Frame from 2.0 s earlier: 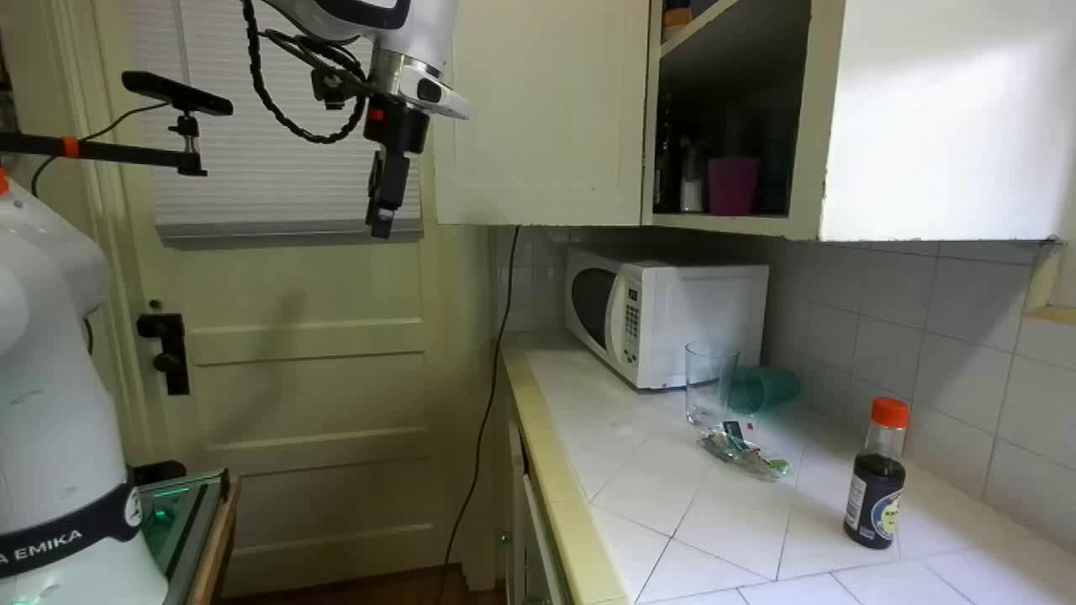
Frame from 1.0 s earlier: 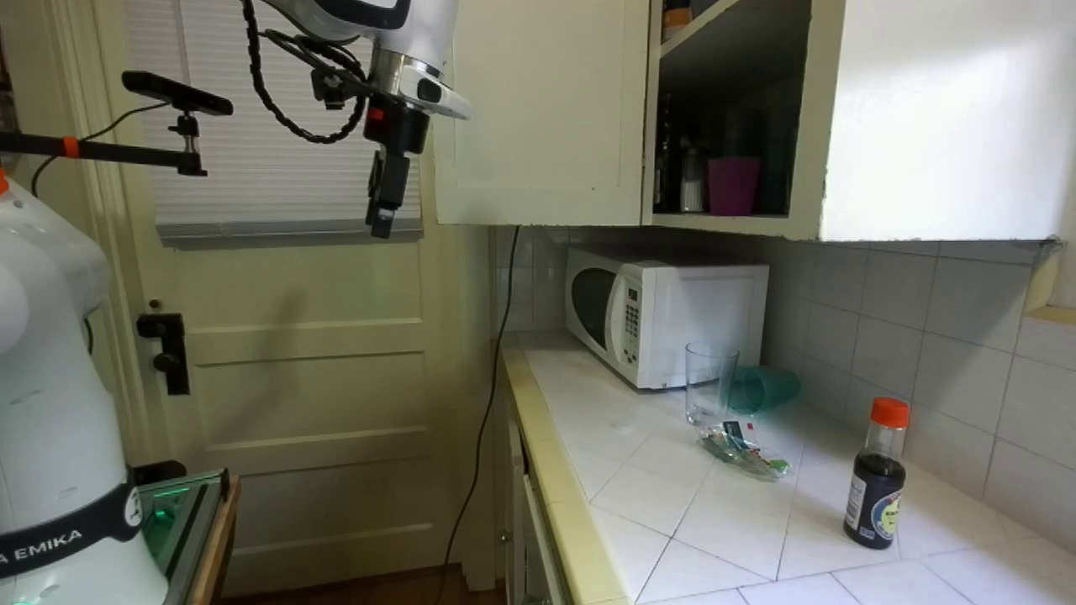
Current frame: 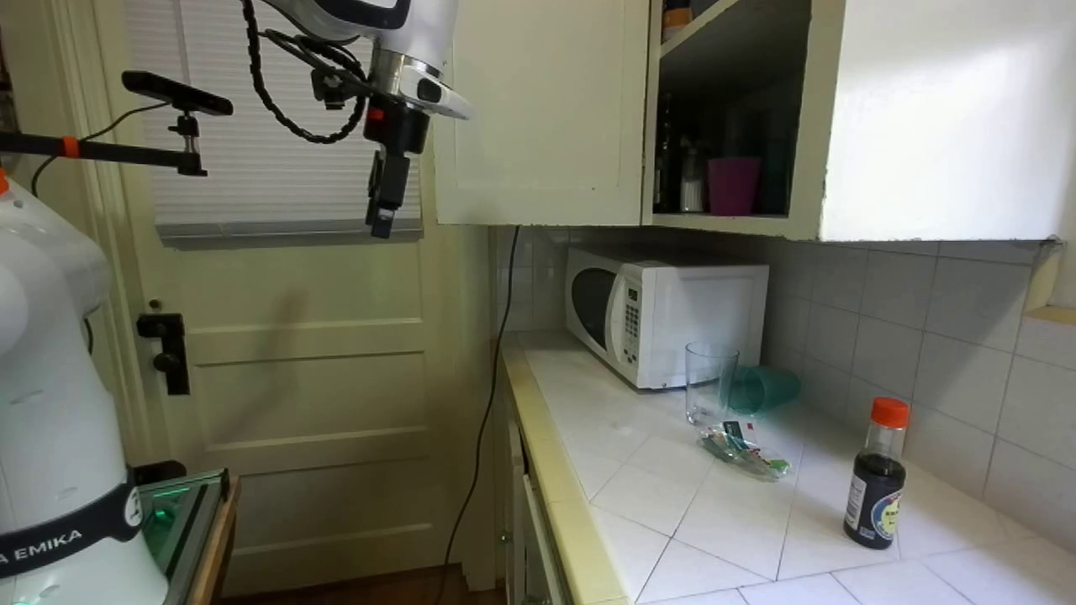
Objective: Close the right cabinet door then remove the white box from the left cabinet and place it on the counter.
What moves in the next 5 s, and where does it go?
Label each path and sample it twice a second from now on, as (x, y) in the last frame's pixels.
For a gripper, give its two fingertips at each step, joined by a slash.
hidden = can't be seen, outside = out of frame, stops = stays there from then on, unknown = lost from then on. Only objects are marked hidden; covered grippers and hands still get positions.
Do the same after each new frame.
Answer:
gripper: (381, 239)/(374, 229) (383, 240)/(372, 234) (369, 249)/(354, 249) (370, 243)/(354, 245) (381, 237)/(362, 242) (399, 228)/(374, 239) (415, 201)/(396, 220) (436, 181)/(423, 207) (450, 176)/(440, 203) (456, 172)/(449, 197) (452, 153)/(455, 175)

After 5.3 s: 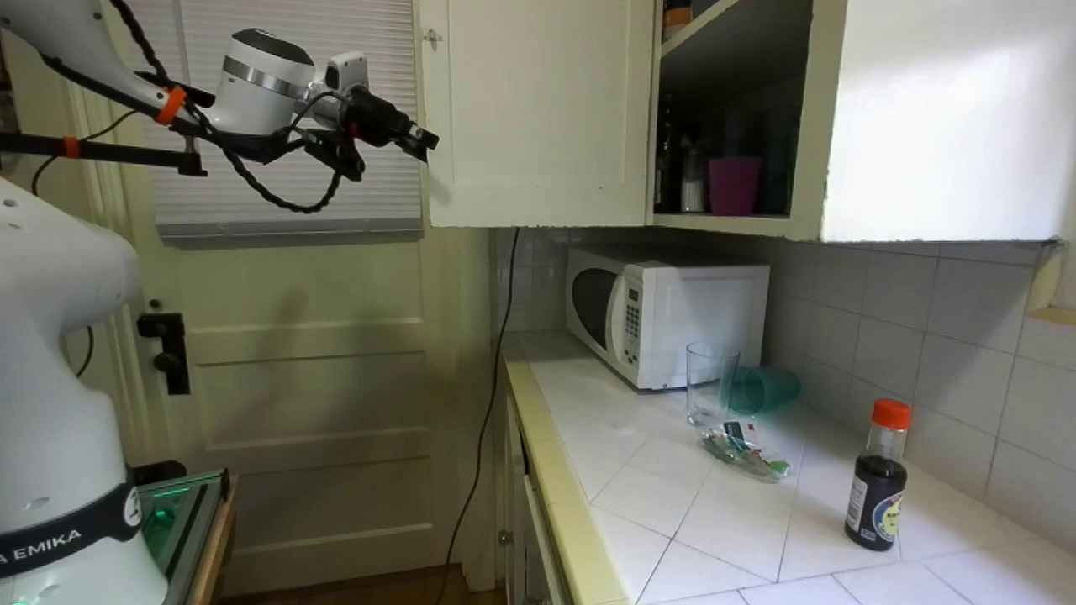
cream cabinet door with latch: (536, 108) (564, 109) (590, 110) (609, 111) (605, 111) (605, 111) (605, 111) (605, 111) (614, 111) (656, 111) (674, 111)
gripper: (441, 144)/(456, 165) (394, 146)/(443, 164) (380, 167)/(423, 173) (408, 170)/(429, 171) (418, 163)/(443, 166) (476, 106)/(494, 112) (494, 107)/(508, 113) (532, 57)/(540, 67) (575, 20)/(579, 30) (648, 16)/(649, 17) (667, 20)/(664, 19)

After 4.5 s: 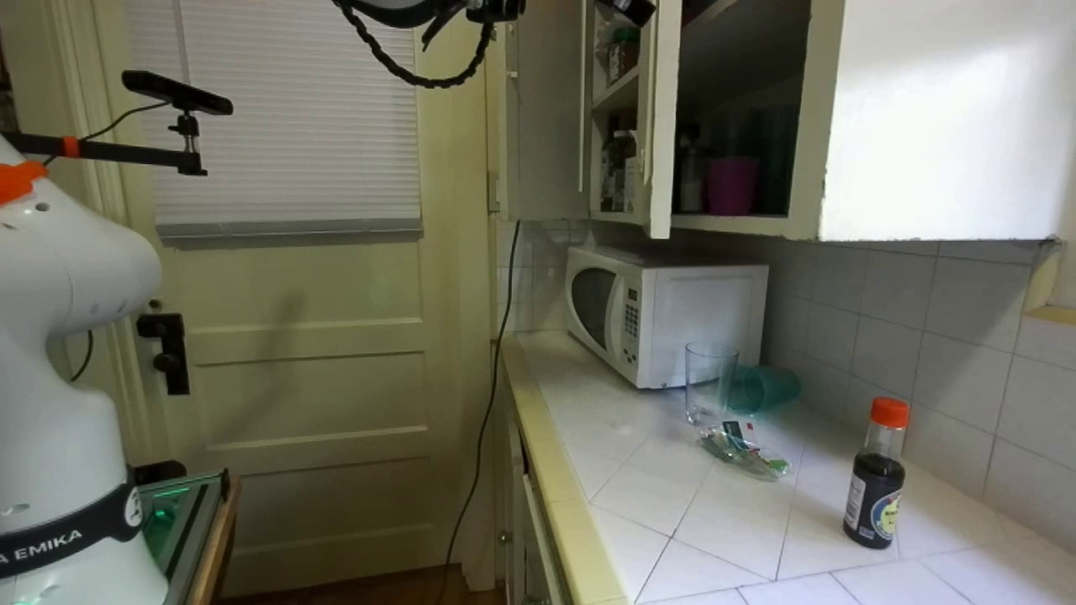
cream cabinet door with latch: (659, 111) (675, 111) (691, 111) (705, 111) (719, 111) stops
gripper: (651, 17)/(652, 18) (670, 19)/(667, 18) outside/(714, 3) (747, 9)/(722, 22) (651, 108)/(633, 121) (635, 116)/(617, 129) (609, 169)/(584, 173) (579, 202)/(549, 197) (556, 196)/(523, 186) (537, 207)/(503, 190) (521, 226)/(487, 213)

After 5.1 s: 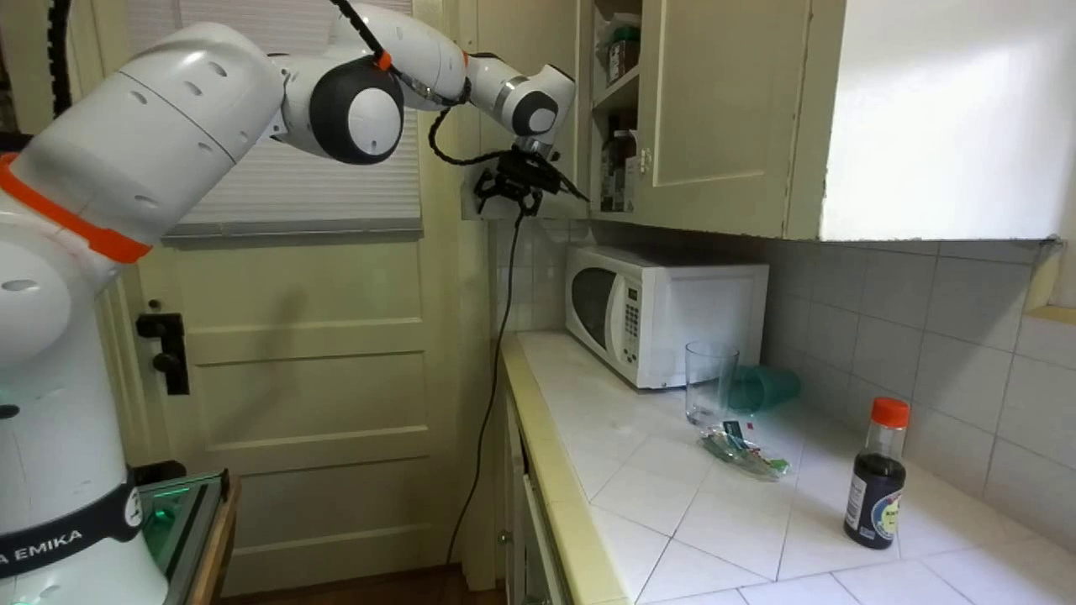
gripper: (517, 228)/(483, 216) (504, 235)/(470, 228) (508, 219)/(475, 215) (504, 220)/(472, 216) (521, 214)/(488, 215) (562, 172)/(529, 180) (603, 151)/(573, 172) (608, 151)/(579, 175) (624, 157)/(596, 183) (626, 152)/(601, 180) (631, 150)/(609, 180)

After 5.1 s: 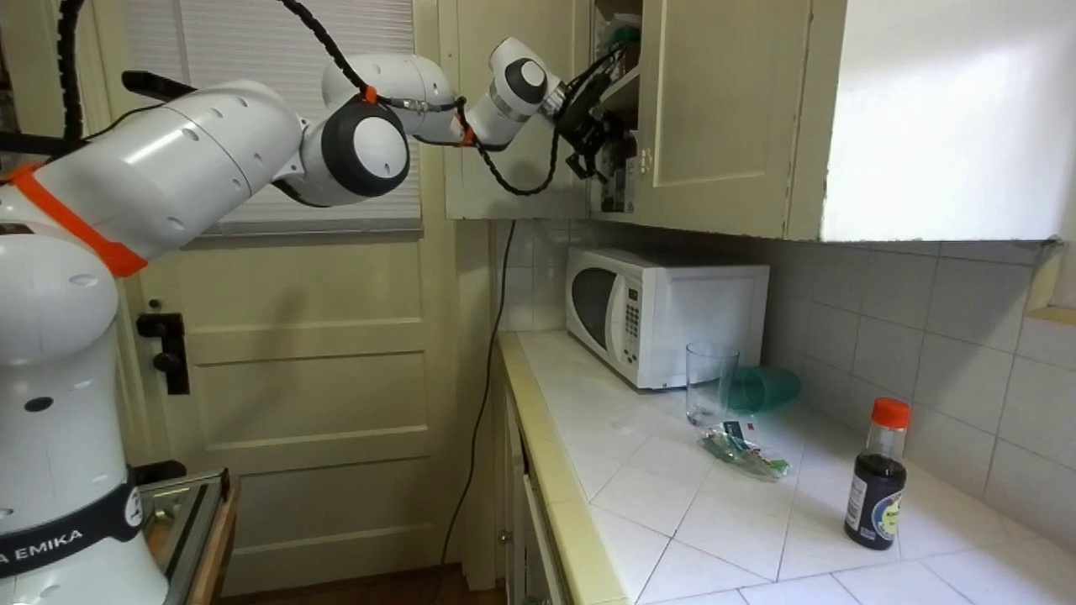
white box with orange corners: (647, 180) (647, 180) (647, 180) (647, 180) (630, 177) (588, 173) (560, 151) (551, 167) (546, 202) (545, 219) (553, 220)
gripper: (631, 152)/(609, 182) (633, 150)/(615, 182) (644, 155)/(625, 187) (644, 160)/(634, 177) (614, 165)/(612, 168) (559, 160)/(558, 160) (539, 133)/(538, 134) (534, 148)/(533, 149) (530, 179)/(529, 179) (528, 193)/(527, 193) (535, 195)/(534, 195)

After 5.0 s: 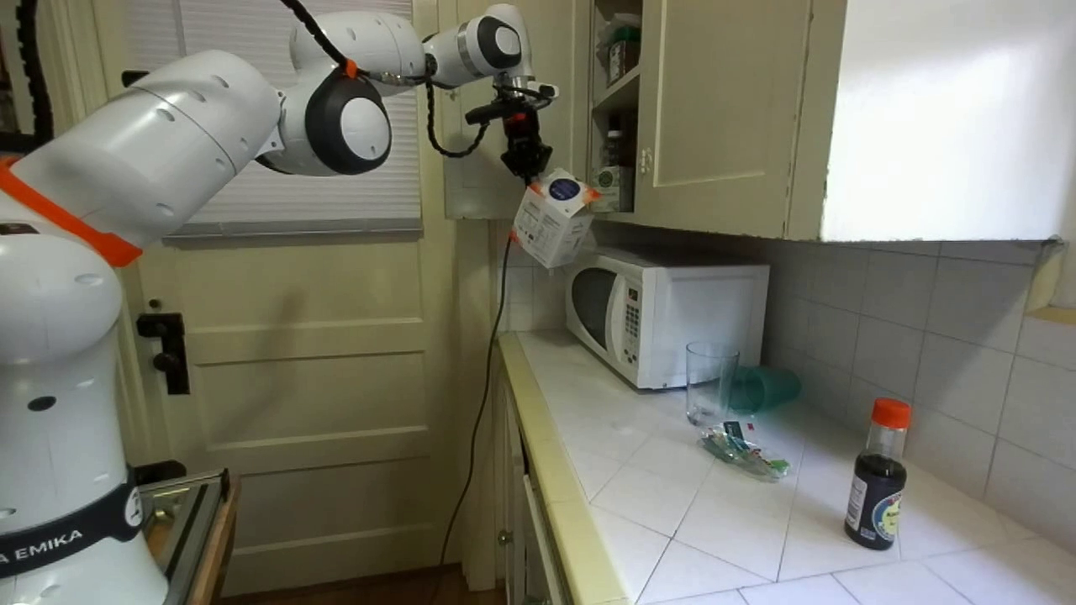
white box with orange corners: (553, 220) (571, 239) (553, 264) (572, 284) (578, 304) (582, 319) (582, 347) (578, 355) stops
gripper: (535, 195)/(534, 195) (559, 212)/(559, 213) (541, 230)/(540, 231) (558, 251)/(557, 251) (564, 269)/(564, 270) (570, 284)/(570, 285) (570, 320)/(570, 320) (562, 311)/(558, 317) (563, 269)/(547, 277) (563, 244)/(536, 247) (559, 244)/(524, 244)

